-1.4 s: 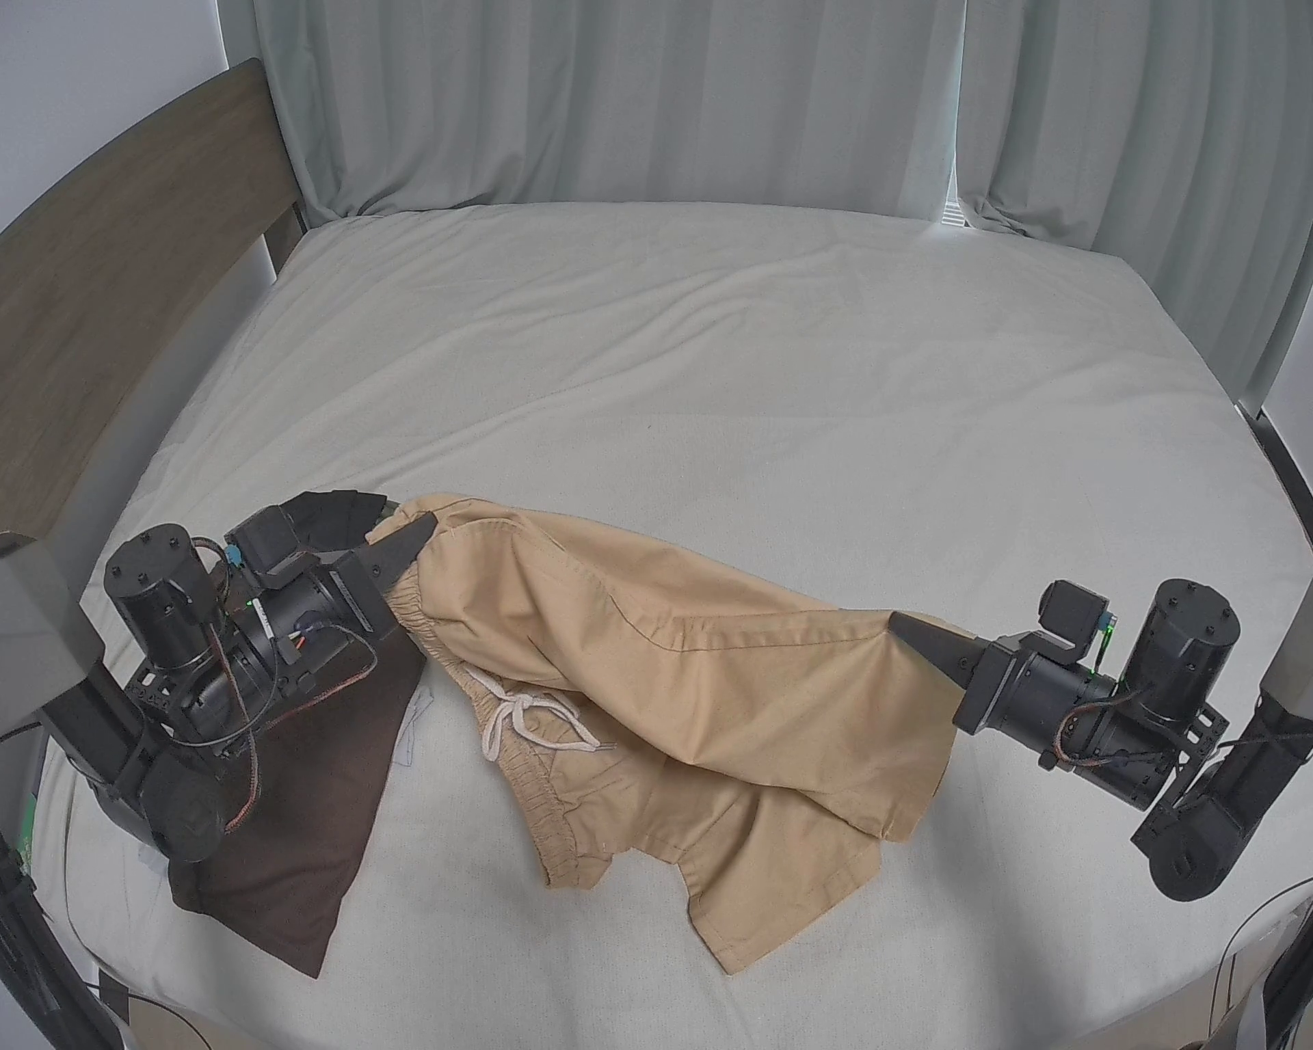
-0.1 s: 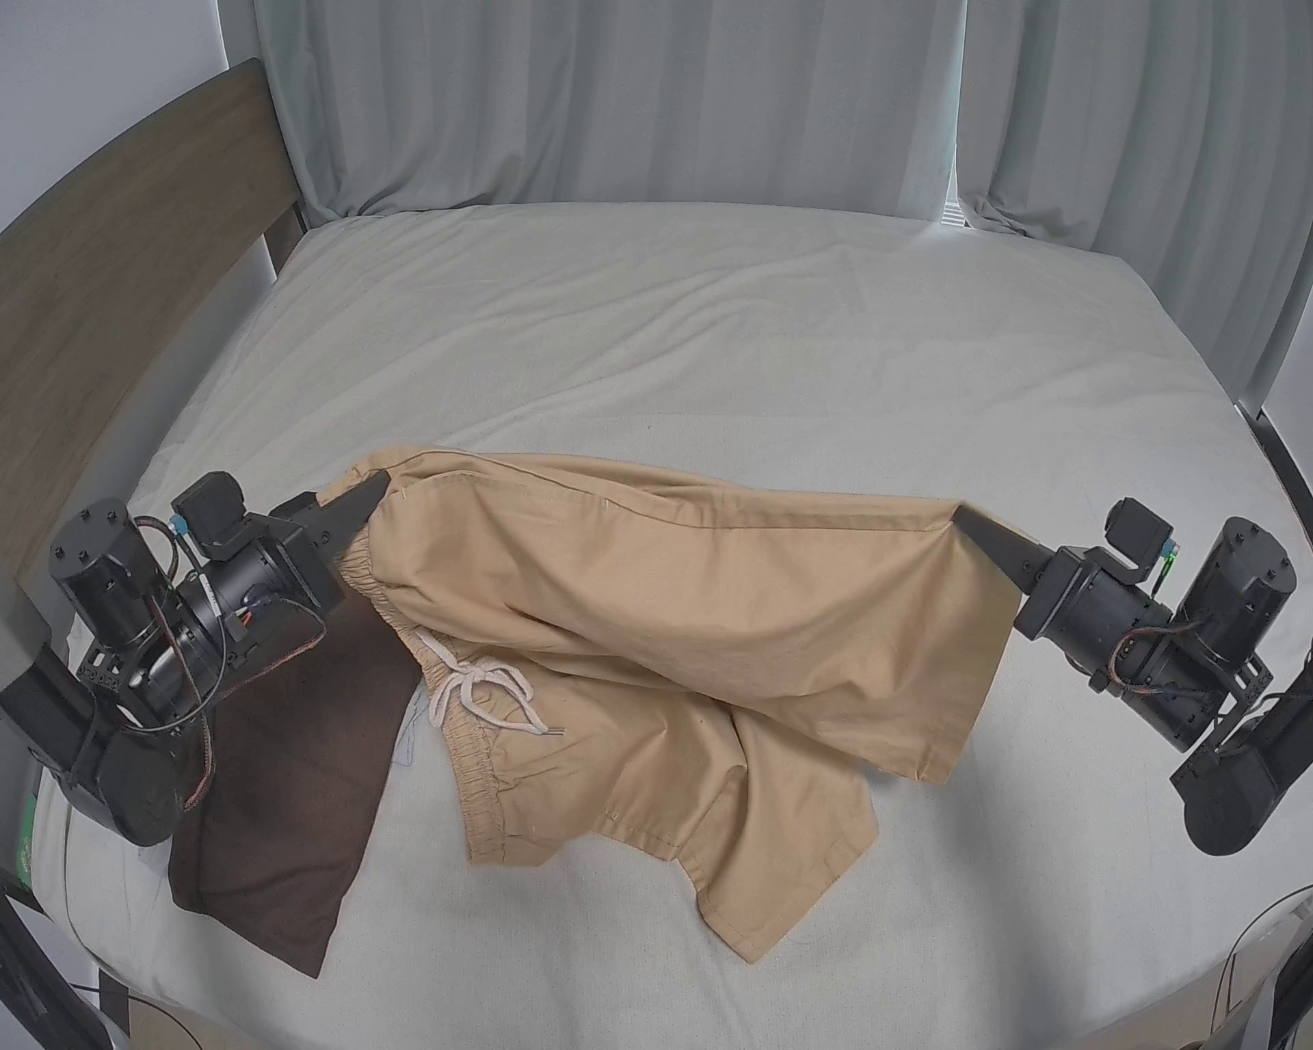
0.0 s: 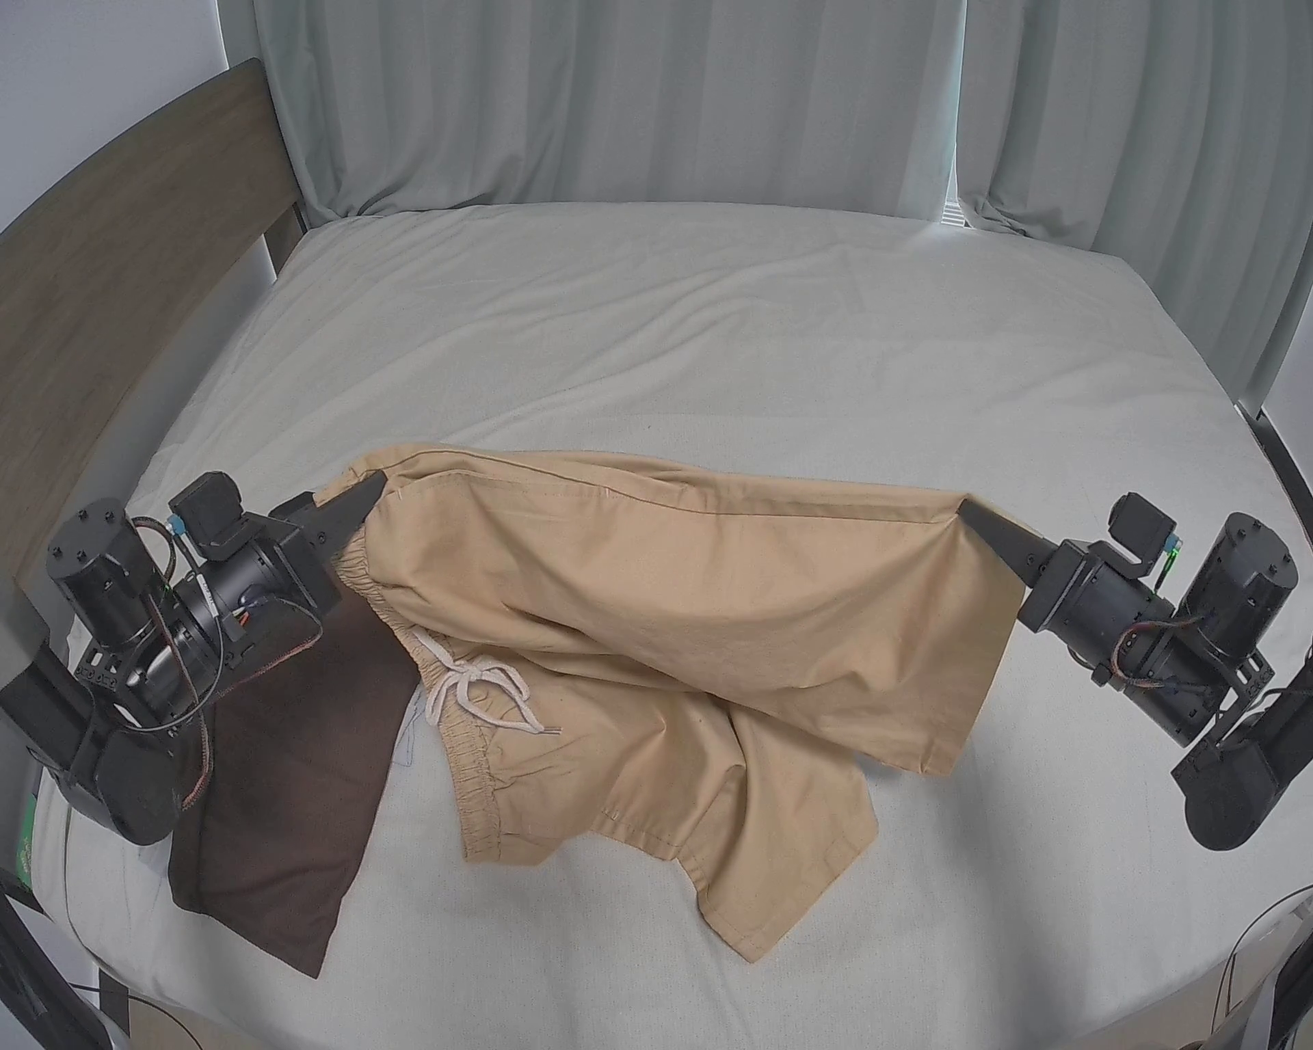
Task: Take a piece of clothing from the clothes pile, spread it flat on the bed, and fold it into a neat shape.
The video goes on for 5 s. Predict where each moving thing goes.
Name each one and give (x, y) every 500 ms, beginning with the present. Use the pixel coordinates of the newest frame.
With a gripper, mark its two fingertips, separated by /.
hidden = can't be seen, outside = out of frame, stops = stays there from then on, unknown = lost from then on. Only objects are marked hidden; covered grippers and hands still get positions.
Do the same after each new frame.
tan drawstring shorts: (675, 650) (672, 650) (669, 650) (667, 650) (666, 648) (663, 634) stops
robot's left gripper: (377, 483)/(381, 483) (371, 503)/(374, 504) (361, 510)/(364, 511) (350, 512)/(354, 513) (350, 512)/(354, 513) (346, 495)/(349, 495) (358, 479)/(361, 479) (378, 472)/(381, 471) (391, 466)/(394, 466) (402, 472)/(405, 471) (419, 462)/(422, 460)
robot's right gripper: (967, 502)/(969, 502) (981, 474)/(983, 475) (978, 476)/(980, 477) (978, 477)/(980, 478) (979, 477)/(981, 478) (969, 443)/(971, 443) (947, 433)/(949, 434) (929, 437)/(931, 437) (917, 435)/(920, 436) (899, 427)/(902, 428) (886, 431)/(889, 432)

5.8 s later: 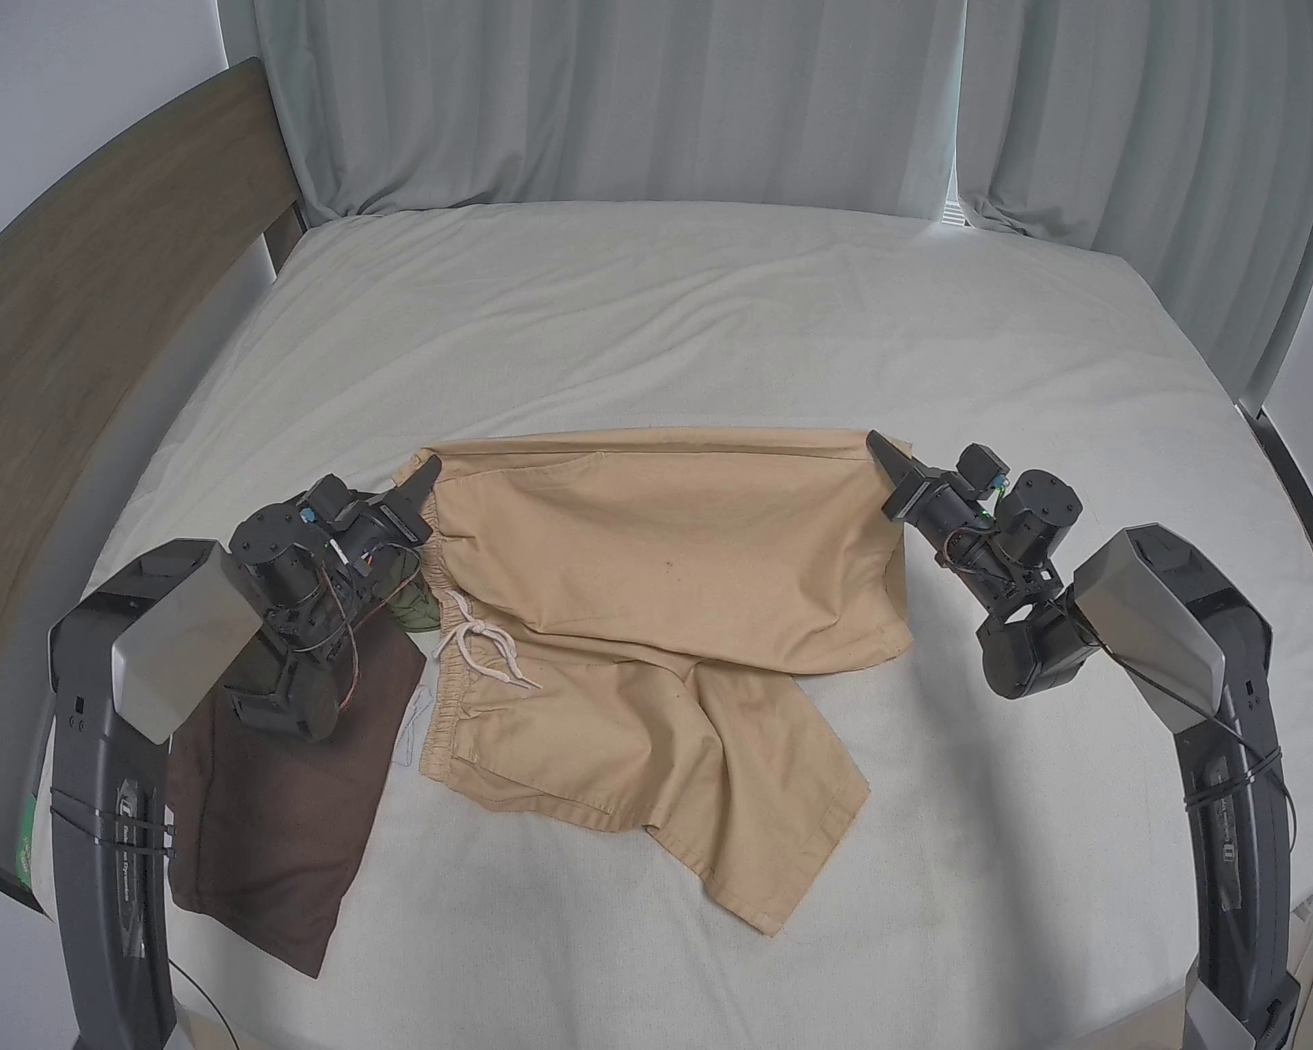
robot's left gripper: (433, 466)/(435, 465) (423, 495)/(466, 464) (413, 500)/(457, 462) (402, 513)/(447, 474) stops
robot's right gripper: (874, 435)/(877, 435) (850, 417)/(897, 426) (856, 460)/(907, 469) (846, 495)/(898, 506) (839, 496)/(892, 516) (838, 482)/(889, 512) (827, 489)/(878, 517) (845, 506)/(850, 509) (861, 485)/(863, 486) (870, 491)/(872, 492) (856, 474)/(891, 488)

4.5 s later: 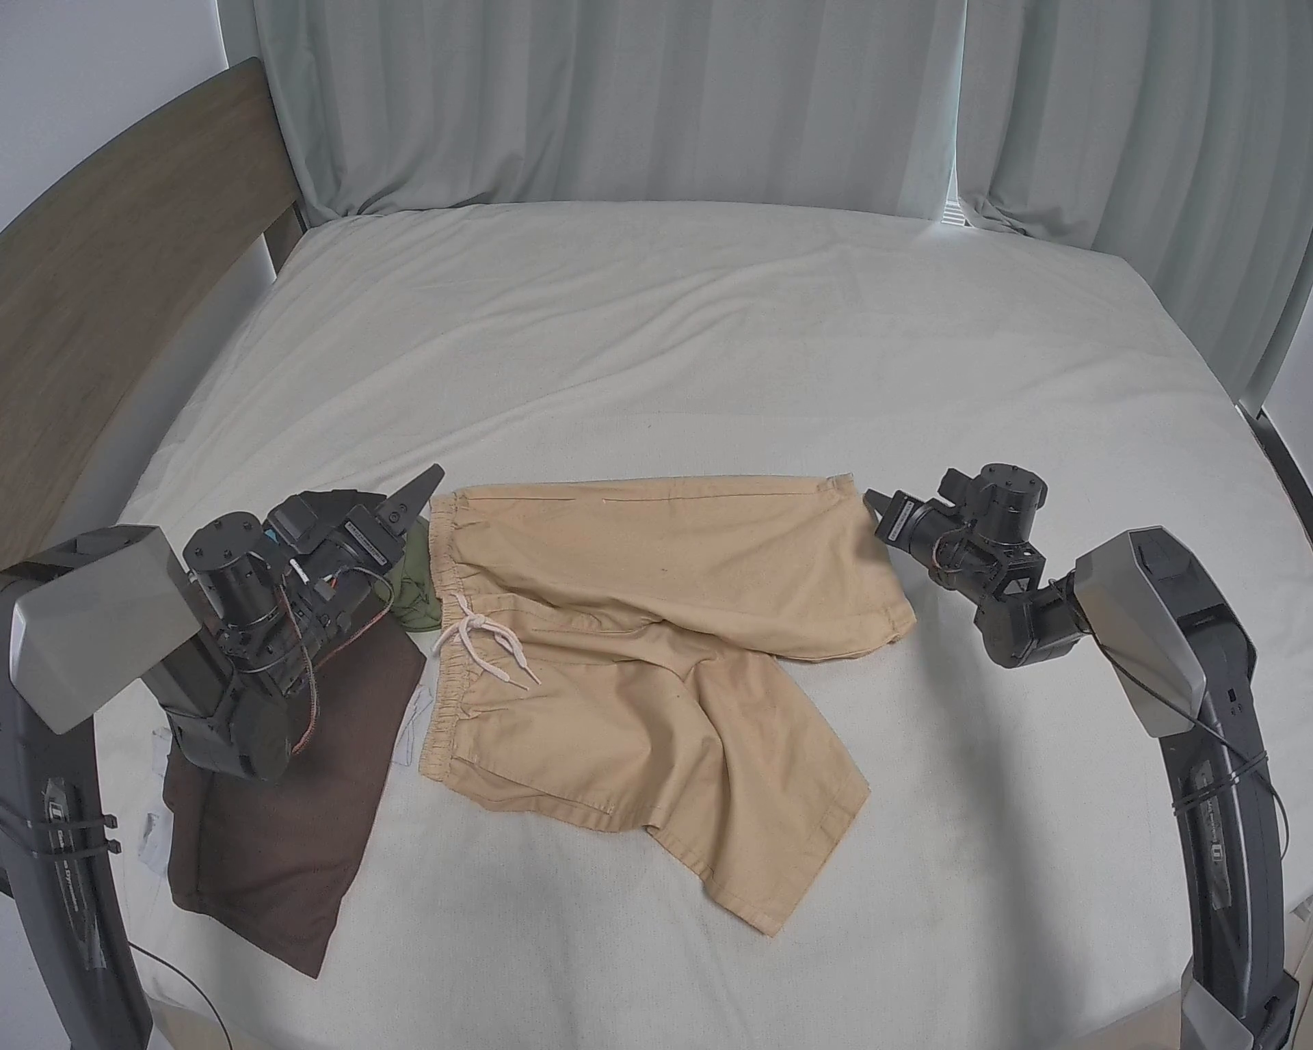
robot's left gripper: (394, 517)/(440, 476) (398, 520)/(444, 479) (404, 529)/(449, 492) (413, 584)/(459, 573) (402, 637)/(446, 647) (391, 685)/(439, 709) (400, 713)/(450, 739) (403, 719)/(453, 745) stops
robot's right gripper: (870, 491)/(872, 492) (856, 474)/(891, 488) (851, 477)/(908, 501) (846, 540)/(909, 560) (869, 638)/(927, 642) (868, 722)/(927, 721) (843, 758)/(902, 754) (828, 789)/(885, 794) (806, 787)/(861, 797) (796, 760)/(849, 777) (829, 669)/(878, 694)

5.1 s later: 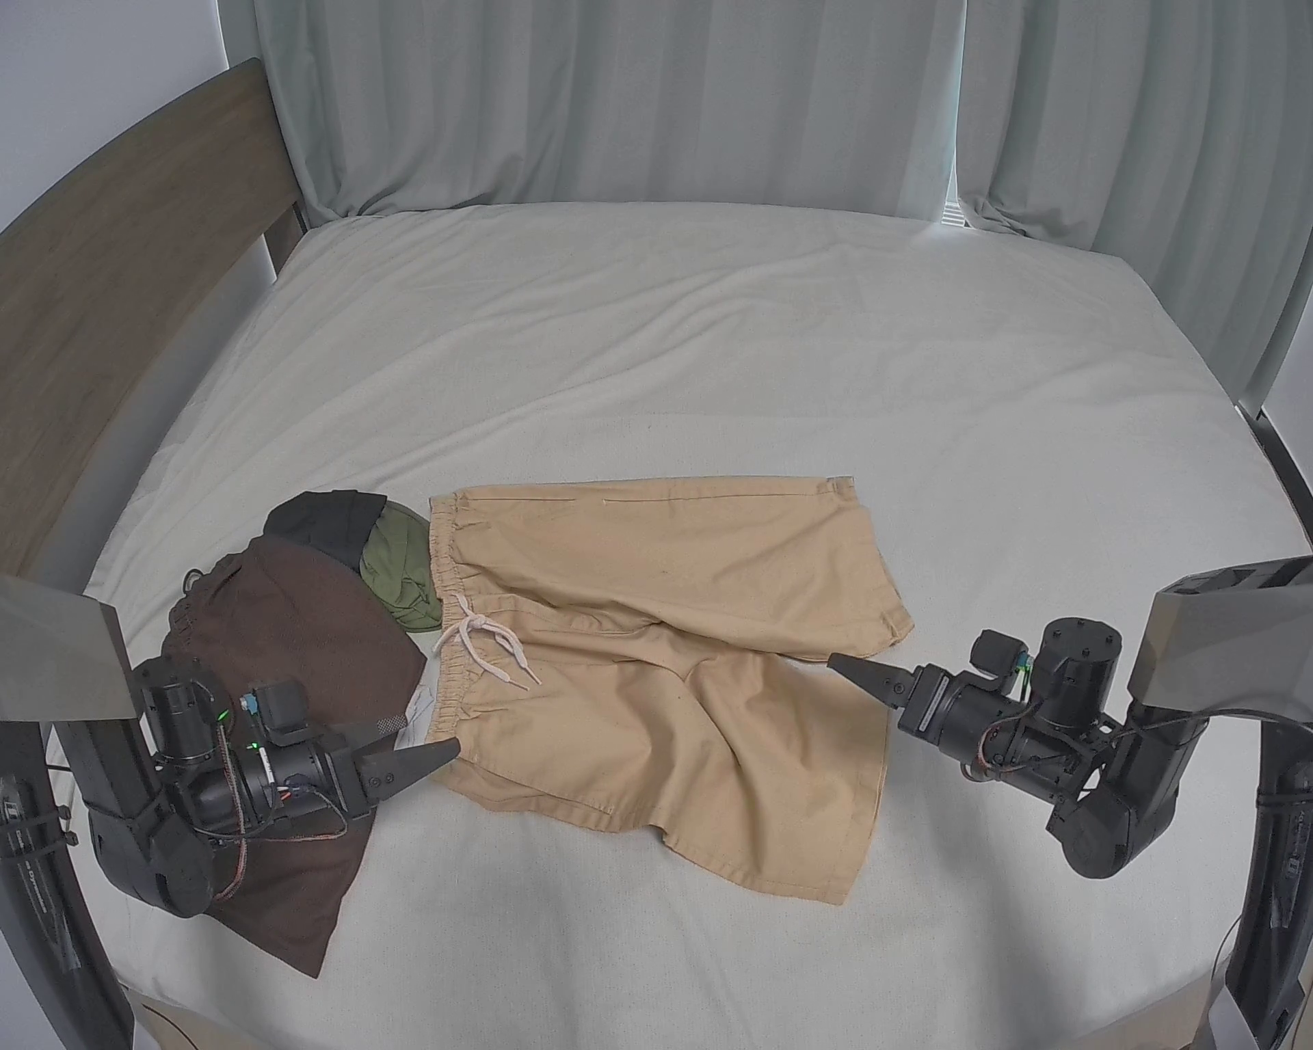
robot's left gripper: (406, 721)/(456, 748) (406, 723)/(457, 750) (408, 726)/(458, 754) (409, 729)/(459, 757) (410, 731)/(460, 758) (409, 730)/(460, 757) (409, 733)/(460, 759) (411, 737)/(461, 763) (414, 742)/(464, 767) (415, 749)/(465, 770) (414, 756)/(464, 769)
robot's right gripper: (835, 655)/(883, 681) (844, 665)/(892, 691) (858, 680)/(906, 708) (844, 677)/(885, 717) (876, 685)/(878, 687) (888, 669)/(890, 671) (873, 654)/(902, 675) (884, 637)/(940, 655) (879, 632)/(938, 641) (860, 644)/(922, 647) (860, 644)/(921, 647)

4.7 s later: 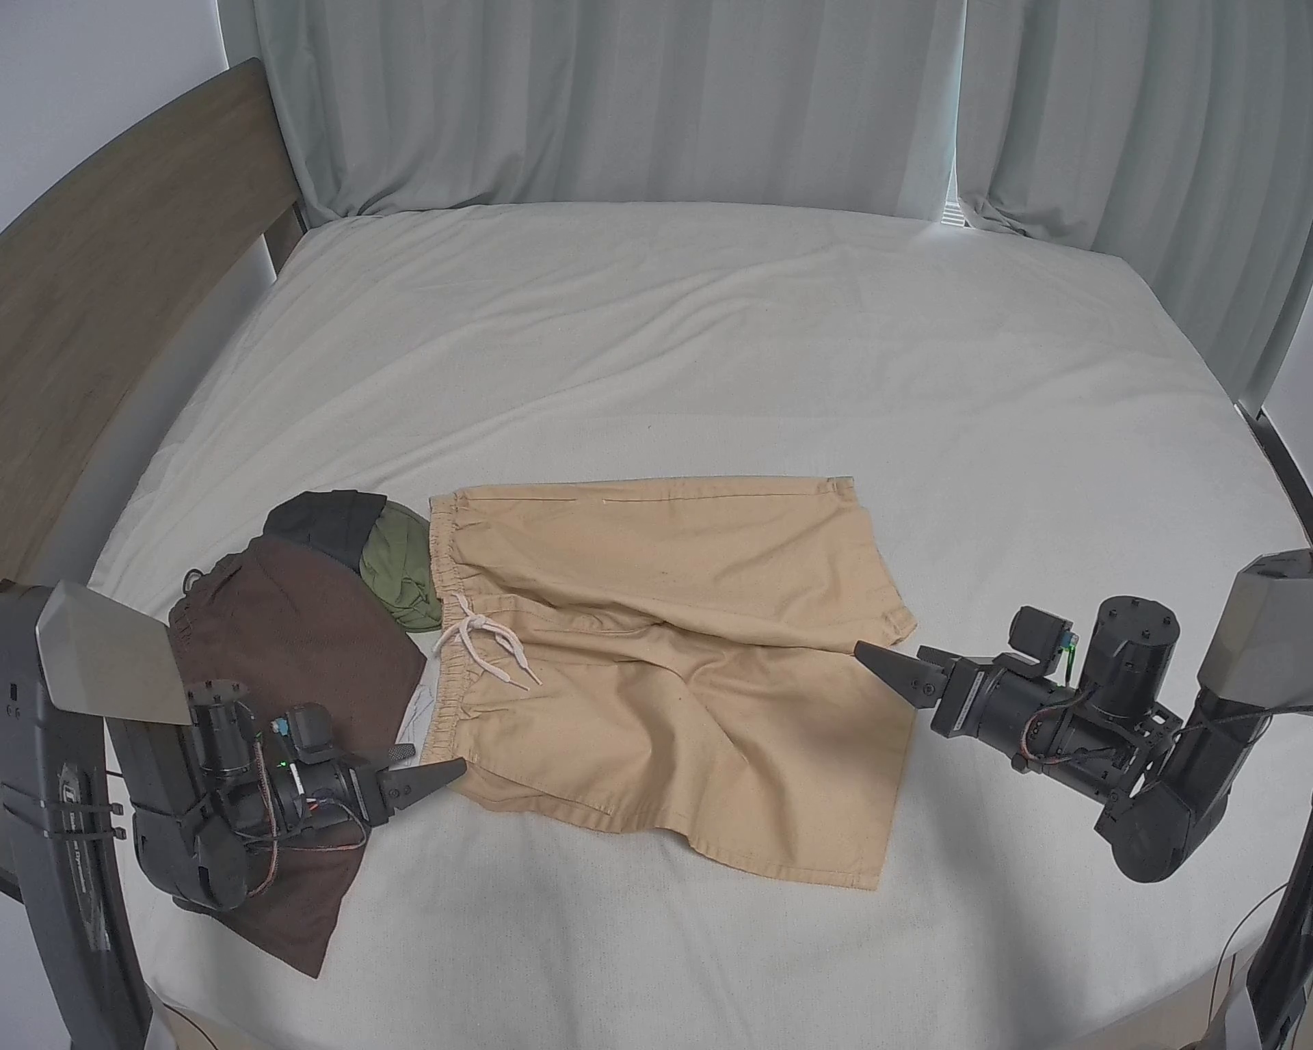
robot's left gripper: (415, 750)/(464, 766) (419, 760)/(467, 770) (436, 762)/(469, 766) (451, 765)/(455, 766) (451, 766)/(455, 766) (451, 766)/(455, 766) (451, 766)/(455, 766) (451, 765)/(455, 766) (451, 766)/(455, 766) (451, 766)/(455, 767) (438, 795)/(441, 796)
robot's right gripper: (860, 644)/(921, 648) (859, 645)/(921, 648) (858, 648)/(920, 651) (855, 762)/(918, 744) (851, 831)/(914, 811) (844, 862)/(908, 843) (832, 871)/(895, 857) (806, 864)/(866, 864) (818, 871)/(865, 871) (847, 875)/(851, 875) (894, 852)/(897, 852)

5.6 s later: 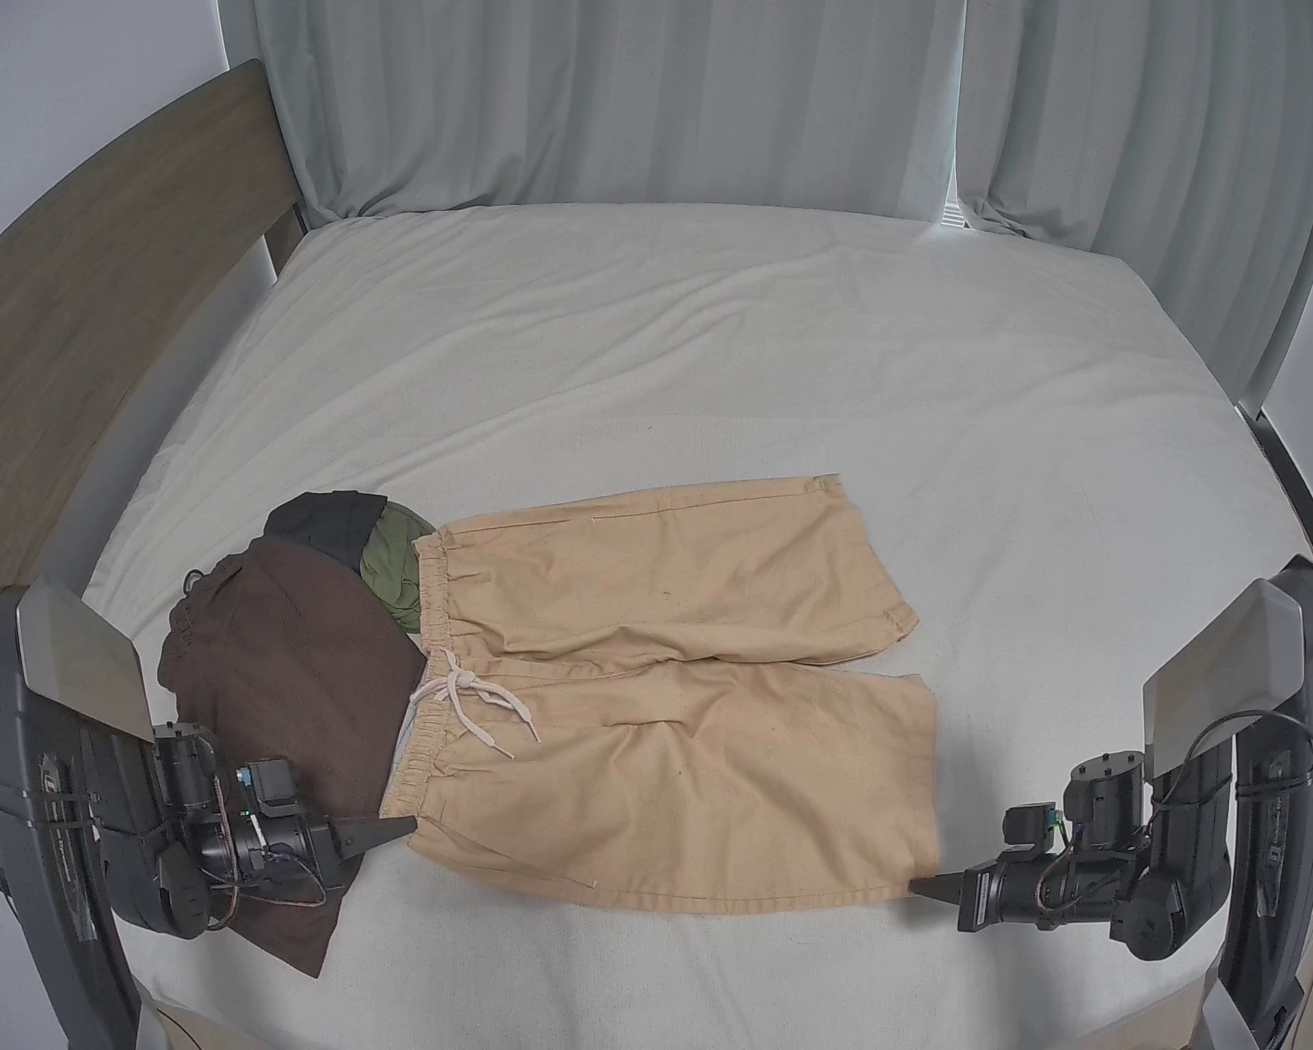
tan drawstring shorts: (673, 701) (673, 722) (671, 732) stops
robot's left gripper: (411, 824)/(414, 826) (417, 876)/(419, 879) (416, 905)/(419, 908) (410, 884)/(439, 920) (412, 875)/(447, 920) (427, 891)/(429, 894) (433, 890)/(436, 894) (432, 887)/(435, 890) (423, 878)/(426, 881) (424, 860)/(426, 862) (415, 829)/(417, 830)
robot's right gripper: (913, 883)/(917, 882) (919, 904)/(922, 903) (921, 909)/(925, 907) (916, 913)/(930, 906) (892, 927)/(948, 895) (888, 928)/(942, 896) (885, 922)/(934, 892) (913, 918)/(917, 916) (922, 912)/(925, 909) (932, 886)/(935, 883) (941, 861)/(944, 858)

